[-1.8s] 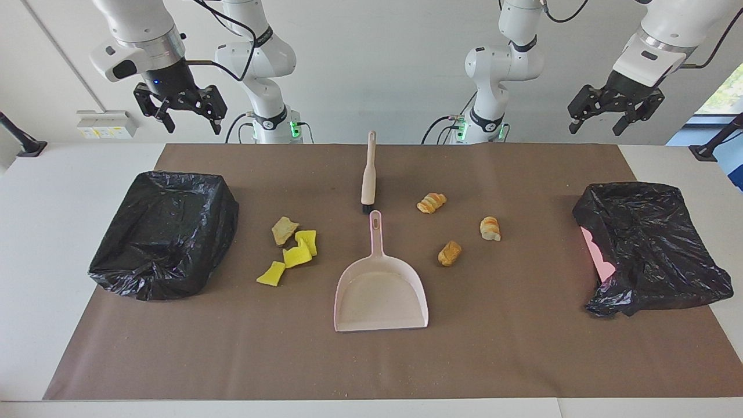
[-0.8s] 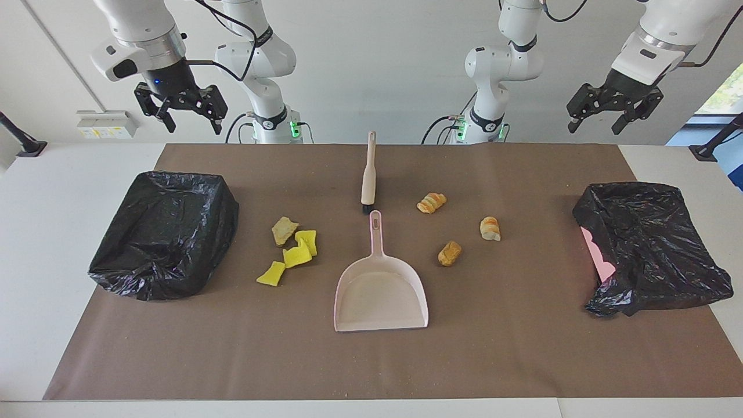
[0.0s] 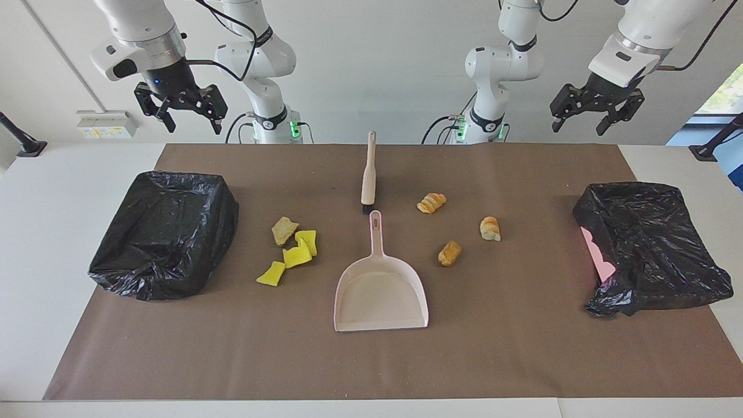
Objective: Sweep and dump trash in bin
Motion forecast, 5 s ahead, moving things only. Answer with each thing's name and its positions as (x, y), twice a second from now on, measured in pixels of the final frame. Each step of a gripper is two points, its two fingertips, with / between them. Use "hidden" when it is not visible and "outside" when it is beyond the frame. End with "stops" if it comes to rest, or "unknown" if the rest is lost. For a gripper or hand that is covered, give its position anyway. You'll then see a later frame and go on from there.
beige hand brush: (369, 173) (369, 173) (369, 173) (369, 173) (369, 173) (369, 173) (371, 175) (378, 178) (406, 187) (451, 205) (483, 207)
striped croissant: (432, 202) (432, 202) (432, 202) (432, 202) (432, 202) (432, 202) (432, 202) (432, 202) (436, 201) (459, 209) (480, 218)
robot's left gripper: (558, 129)/(599, 132) (513, 127)/(553, 133) (451, 136)/(488, 140) (399, 141)/(431, 146) (364, 152)/(392, 155) (361, 154)/(387, 158) (369, 157)/(378, 157) (382, 154)/(390, 153) (411, 167)/(419, 167) (447, 184)/(455, 183) (469, 178)/(477, 177)
robot's right gripper: (175, 130)/(217, 132) (175, 130)/(217, 132) (175, 130)/(217, 132) (175, 130)/(218, 132) (176, 130)/(218, 132) (176, 131)/(218, 132) (176, 130)/(218, 132) (176, 130)/(218, 132) (209, 150)/(251, 151) (276, 202)/(315, 204) (342, 235)/(377, 237)

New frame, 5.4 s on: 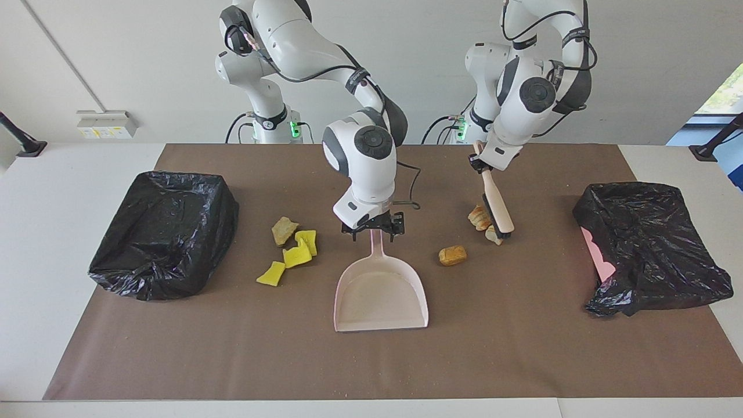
beige hand brush: (493, 196) (515, 194) (500, 196) (485, 200) (486, 202) (491, 204) (471, 207) (436, 206) (414, 206) (424, 219) (462, 243)
pink dustpan: (380, 287) (380, 287) (378, 286) (372, 281) (372, 266) (383, 246) (388, 243) stops
striped croissant: (479, 216) (479, 216) (476, 217) (471, 218) (470, 219) (469, 218) (454, 222) (422, 223) (400, 221) (396, 224) (395, 225)
pale striped pastry: (495, 233) (497, 232) (489, 235) (481, 240) (479, 242) (479, 242) (466, 246) (443, 252) (432, 254) stops
golden bread roll: (453, 254) (453, 254) (453, 254) (453, 254) (453, 254) (453, 254) (443, 259) (429, 266) stops
robot's left gripper: (485, 173)/(492, 171) (498, 174)/(506, 171) (481, 175)/(488, 172) (466, 181)/(473, 179) (467, 181)/(475, 180) (476, 184)/(483, 182) (458, 187)/(465, 186) (421, 182)/(428, 183) (402, 177)/(410, 178) (432, 203)/(440, 203) (458, 218)/(466, 219)
robot's right gripper: (355, 239)/(388, 240) (355, 238)/(384, 239) (366, 236)/(377, 236) (344, 241)/(354, 236) (320, 239)/(326, 230) (337, 233)/(340, 224) stops

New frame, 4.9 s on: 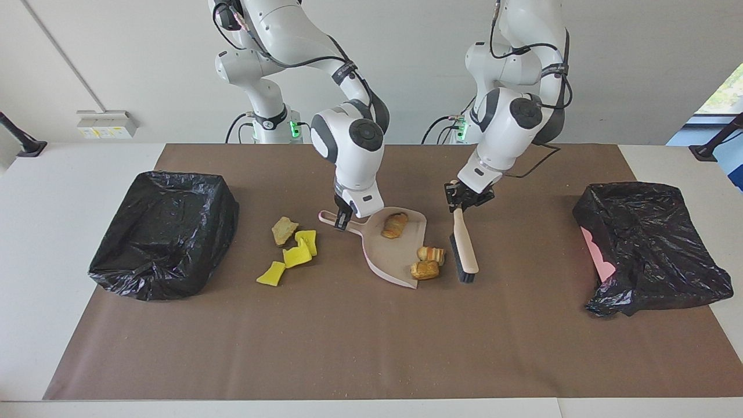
beige hand brush: (462, 240) (436, 236) (427, 230) (440, 233) (424, 212) (405, 185) (398, 171) (392, 161) stops
pink dustpan: (388, 243) (388, 243) (387, 243) (377, 247) (308, 239) (233, 225) (176, 215) (125, 205) (118, 201) (113, 200) (97, 194)
striped croissant: (395, 225) (392, 226) (390, 226) (381, 230) (317, 221) (247, 206) (190, 197) (139, 189) (138, 188) (145, 187) (165, 186)
pale striped pastry: (432, 254) (410, 248) (392, 244) (380, 248) (312, 240) (240, 225) (185, 215) (137, 207) (140, 206) (150, 207) (172, 210)
golden bread roll: (425, 269) (405, 264) (395, 262) (389, 268) (316, 262) (236, 249) (184, 237) (146, 225) (152, 222) (163, 223) (183, 225)
robot's left gripper: (460, 217)/(468, 218) (425, 204)/(433, 206) (424, 204)/(432, 205) (431, 204)/(440, 204) (412, 188)/(420, 187) (391, 152)/(399, 152) (385, 141)/(392, 141) (383, 142)/(393, 142) (376, 158)/(403, 157) (408, 191)/(441, 191) (490, 174)/(530, 175)
robot's right gripper: (341, 230)/(344, 221) (341, 230)/(344, 221) (340, 229)/(344, 221) (329, 231)/(334, 222) (243, 214)/(251, 206) (145, 192)/(155, 183) (70, 182)/(80, 174) (53, 196)/(57, 186) (50, 201)/(50, 189) (36, 195)/(36, 183) (26, 185)/(26, 173)

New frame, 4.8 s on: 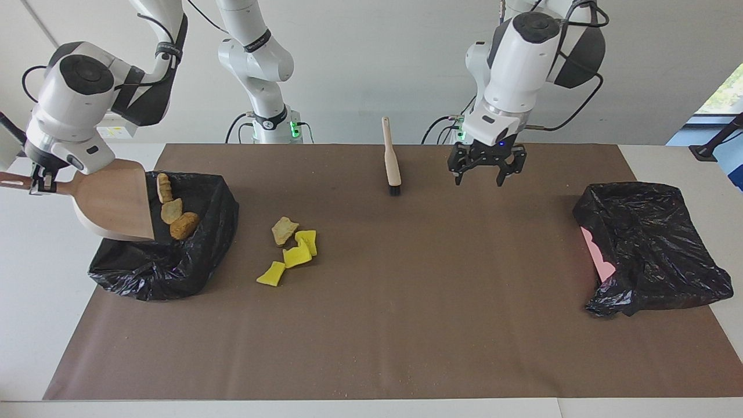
pink dustpan: (104, 199) (97, 188) (143, 194) (209, 216) (303, 251) (356, 268) (392, 275) (400, 278) stops
robot's left gripper: (464, 182)/(502, 183) (546, 154)/(589, 156) (573, 144)/(614, 145) (579, 143)/(620, 144) (571, 143)/(613, 144) (569, 142)/(611, 143) (569, 142)/(610, 143) (567, 142)/(608, 143) (568, 142)/(610, 143) (555, 139)/(597, 142) (505, 160)/(546, 167)
robot's right gripper: (35, 192)/(35, 180) (8, 150)/(14, 139) (105, 160)/(116, 153) (209, 176)/(221, 172) (303, 204)/(315, 203) (366, 219)/(378, 219) (390, 230)/(401, 230) (389, 228)/(405, 228) (380, 204)/(413, 203) (385, 149)/(415, 146) (376, 128)/(402, 124)

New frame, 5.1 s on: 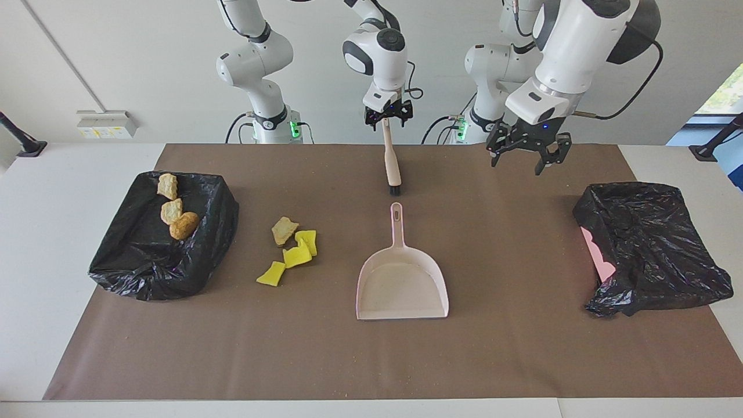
beige hand brush: (391, 159) (391, 159) (391, 159) (381, 160) (337, 171) (282, 213) (264, 249) (289, 255) (263, 245) (247, 229) (281, 229)
pink dustpan: (401, 278) (401, 278) (401, 278) (401, 278) (401, 278) (403, 277) (408, 266) (403, 248) (391, 226) stops
tan pastry piece: (284, 230) (284, 230) (284, 230) (284, 230) (284, 230) (284, 230) (284, 230) (284, 230) (284, 230) (285, 230) (301, 229)
yellow sponge piece: (272, 274) (272, 274) (272, 274) (272, 274) (272, 274) (272, 274) (274, 273) (301, 257) stops
yellow sponge piece: (297, 254) (297, 254) (297, 254) (297, 254) (297, 254) (297, 254) (297, 254) (323, 249) (331, 245) stops
yellow sponge piece: (306, 242) (306, 242) (306, 242) (306, 242) (306, 242) (306, 242) (306, 242) (314, 236) (318, 233) stops
robot's left gripper: (495, 165)/(535, 172) (426, 202)/(461, 208) (391, 226)/(423, 229) (385, 229)/(416, 232) (385, 230)/(411, 233) (398, 236)/(408, 237) (428, 222)/(438, 227) (440, 217)/(446, 225) (428, 202)/(433, 210) stops
robot's right gripper: (376, 130)/(401, 126) (375, 134)/(400, 131) (383, 136)/(392, 134) (374, 129)/(381, 128) (334, 137)/(342, 137) (267, 181)/(277, 181) (235, 223)/(245, 223) (283, 216)/(292, 215) (266, 205)/(275, 206) (251, 188)/(261, 190) (280, 190)/(288, 190)

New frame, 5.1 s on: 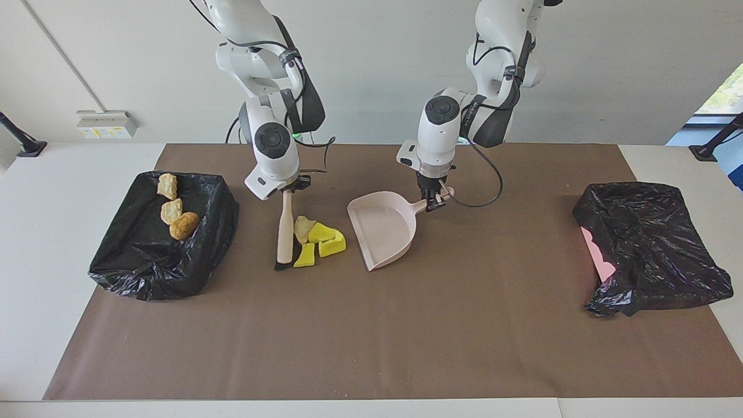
beige hand brush: (286, 229) (337, 225) (364, 215) (356, 202) (358, 188) (371, 183) (370, 180) (367, 178) stops
pink dustpan: (387, 225) (387, 225) (389, 227) (404, 233) (444, 233) (526, 222) (614, 213) (686, 203) (701, 199) (707, 195) (713, 188)
tan pastry piece: (303, 229) (353, 222) (378, 218) (392, 221) (432, 220) (507, 210) (589, 205) (656, 197) (659, 198) (634, 209) (634, 209)
yellow sponge piece: (305, 255) (352, 246) (380, 241) (387, 249) (429, 249) (513, 238) (611, 230) (683, 221) (682, 223) (655, 235) (655, 235)
yellow sponge piece: (332, 245) (366, 243) (393, 242) (404, 247) (448, 247) (534, 238) (631, 225) (702, 212) (704, 212) (700, 210) (694, 206)
yellow sponge piece: (322, 233) (378, 235) (398, 230) (415, 236) (458, 235) (541, 224) (630, 211) (702, 199) (709, 198) (706, 196) (704, 192)
robot's left gripper: (425, 203)/(429, 211) (425, 203)/(429, 211) (426, 205)/(431, 213) (441, 212)/(446, 220) (477, 214)/(482, 222) (563, 197)/(571, 205) (649, 174)/(661, 181) (733, 161)/outside outside outside outside
robot's right gripper: (285, 190)/(293, 191) (334, 188)/(343, 187) (364, 177)/(371, 176) (342, 165)/(350, 163) (359, 148)/(368, 147) (371, 152)/(378, 152) (368, 152)/(376, 152) (362, 148)/(369, 148) (362, 148)/(369, 149) (359, 154)/(373, 154) (360, 154)/(389, 153)

